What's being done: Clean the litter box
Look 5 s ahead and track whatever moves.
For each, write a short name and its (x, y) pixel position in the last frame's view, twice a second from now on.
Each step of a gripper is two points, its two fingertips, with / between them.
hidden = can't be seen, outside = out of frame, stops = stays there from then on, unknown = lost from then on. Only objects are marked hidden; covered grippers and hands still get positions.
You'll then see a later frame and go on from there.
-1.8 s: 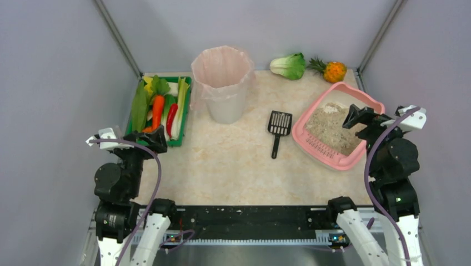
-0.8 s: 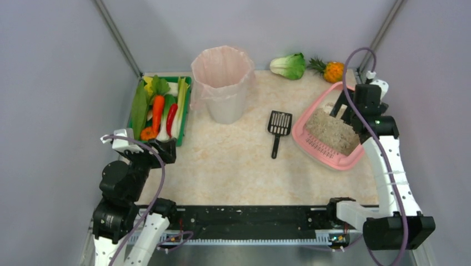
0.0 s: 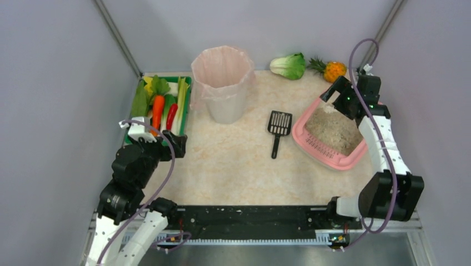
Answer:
black slotted litter scoop: (279, 129) (279, 129) (279, 129) (279, 129) (269, 131) (255, 133) (245, 138) (237, 147) stops
robot's left gripper: (163, 137)/(186, 135) (168, 128)/(190, 125) (177, 122)/(199, 119) (175, 122)/(196, 119) (175, 123)/(197, 120) (195, 121)/(213, 117) (211, 127)/(227, 123) (217, 140)/(225, 139) (221, 140)/(221, 140) (218, 144)/(219, 144) (219, 145)/(219, 145)
robot's right gripper: (321, 97)/(338, 109) (303, 104)/(322, 113) (273, 129)/(292, 131) (268, 145)/(279, 146) (272, 147)/(275, 147) (271, 146)/(274, 145) (258, 164)/(260, 161) (256, 164)/(258, 161) (255, 162)/(256, 159) (247, 163)/(251, 156) (246, 162)/(249, 158)

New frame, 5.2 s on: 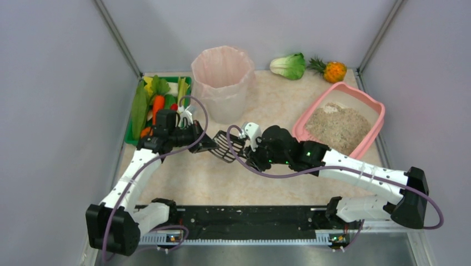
black slotted litter scoop: (234, 149) (234, 149) (253, 141) (271, 133) (287, 125) (303, 118) (312, 118) (326, 124) (328, 129) (326, 130) (325, 132)
white bin with pink liner: (223, 83) (223, 83) (223, 83) (223, 83) (223, 83) (226, 86) (244, 101) (264, 112) (268, 114) stops
robot's left gripper: (219, 146)/(219, 146) (217, 146)/(218, 146) (189, 128)/(206, 124) (176, 113)/(196, 107) (181, 70)/(197, 62) (195, 74)/(195, 73) (218, 82)/(218, 82) (241, 93)/(241, 93) (224, 87)/(243, 89) (192, 93)/(216, 94) (184, 98)/(209, 98)
robot's right gripper: (246, 162)/(249, 158) (246, 162)/(249, 158) (264, 157)/(267, 154) (291, 140)/(296, 138) (301, 136)/(306, 135) (308, 134)/(313, 132) (318, 134)/(323, 134) (330, 138)/(335, 139) (325, 141)/(330, 143) (323, 139)/(328, 141) (322, 141)/(326, 143)

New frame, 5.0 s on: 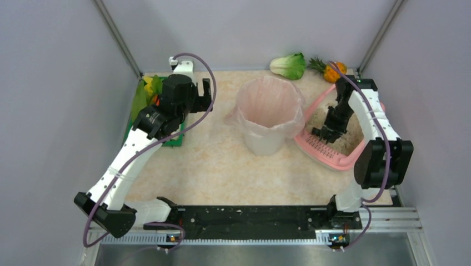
black slotted litter scoop: (325, 132) (325, 130) (326, 127) (327, 121) (327, 119) (327, 118) (329, 116) (331, 114) (332, 114) (333, 116) (335, 112)
robot's left gripper: (184, 98)/(209, 98) (183, 99)/(208, 99) (179, 99)/(204, 98) (169, 101)/(195, 98) (168, 103)/(194, 100) (168, 104)/(194, 101) (166, 107)/(192, 104) (165, 110)/(191, 106) stops
robot's right gripper: (321, 141)/(326, 143) (320, 140)/(324, 142) (320, 136)/(324, 138) (320, 128)/(324, 129) (319, 131)/(322, 133) (317, 133)/(320, 135) (320, 131)/(324, 133) (326, 133)/(330, 135) (321, 134)/(325, 136) stops

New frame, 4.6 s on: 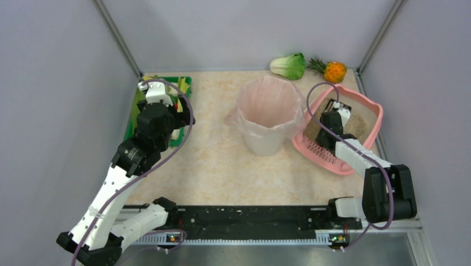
black slotted litter scoop: (333, 117) (335, 111) (334, 109) (332, 111) (331, 115) (330, 120) (332, 122) (333, 125) (338, 121) (338, 101) (324, 82)
robot's left gripper: (164, 110)/(189, 106) (163, 111)/(188, 106) (163, 111)/(188, 107) (164, 110)/(190, 107) (168, 110)/(193, 108) (174, 111)/(198, 109) (175, 111)/(200, 110) (175, 112)/(199, 110) (175, 111)/(200, 109) (175, 107)/(200, 104) (174, 106)/(199, 103)
robot's right gripper: (321, 138)/(326, 139) (323, 135)/(327, 137) (325, 126)/(329, 127) (326, 132)/(330, 133) (327, 134)/(331, 135) (324, 140)/(329, 141) (324, 144)/(329, 146) (328, 144)/(333, 146) (334, 142)/(339, 144) (339, 125)/(344, 126) (325, 105)/(330, 105)

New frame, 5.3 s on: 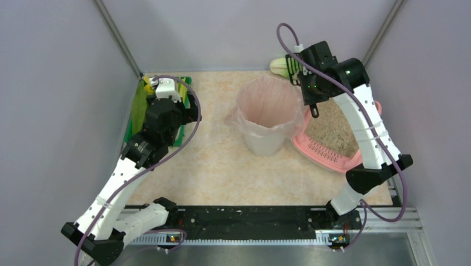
black slotted litter scoop: (301, 76) (288, 77) (288, 80) (286, 84) (283, 88) (282, 88) (279, 91) (278, 87) (279, 87) (276, 87) (280, 84)
robot's left gripper: (172, 105)/(197, 103) (171, 106)/(196, 103) (167, 109)/(192, 106) (161, 113)/(186, 109) (159, 112)/(185, 108) (157, 114)/(183, 109) (156, 116)/(182, 111) stops
robot's right gripper: (307, 102)/(313, 100) (302, 105)/(306, 102) (311, 99)/(313, 95) (309, 95)/(310, 90) (311, 90)/(311, 85) (308, 87)/(307, 82) (305, 89)/(303, 84) (303, 83)/(302, 78) (305, 83)/(303, 78) (301, 83)/(299, 79) (312, 78)/(311, 73)

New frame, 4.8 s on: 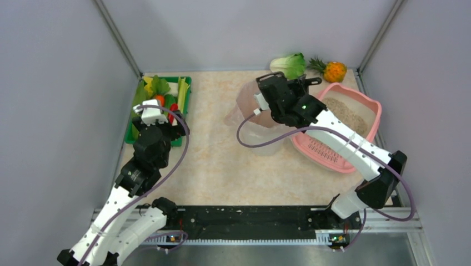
black slotted litter scoop: (281, 83) (279, 84) (282, 80) (273, 88) (262, 107) (250, 128) (243, 136) (238, 140) (237, 146) (239, 148) (253, 120)
robot's left gripper: (157, 119)/(182, 114) (157, 118)/(182, 114) (159, 118)/(184, 113) (168, 113)/(192, 110) (189, 114)/(210, 117) (201, 122)/(217, 127) (214, 136)/(225, 137) (216, 140)/(216, 140) (220, 149)/(220, 149) (221, 149)/(221, 149) (194, 129)/(209, 124)
robot's right gripper: (307, 80)/(305, 75) (305, 80)/(303, 75) (308, 77)/(307, 72) (303, 87)/(305, 82) (284, 121)/(286, 115) (272, 139)/(273, 133) (265, 143)/(266, 137) (256, 147)/(257, 142) (256, 157)/(257, 146) (257, 153)/(258, 147) (264, 150)/(266, 145)

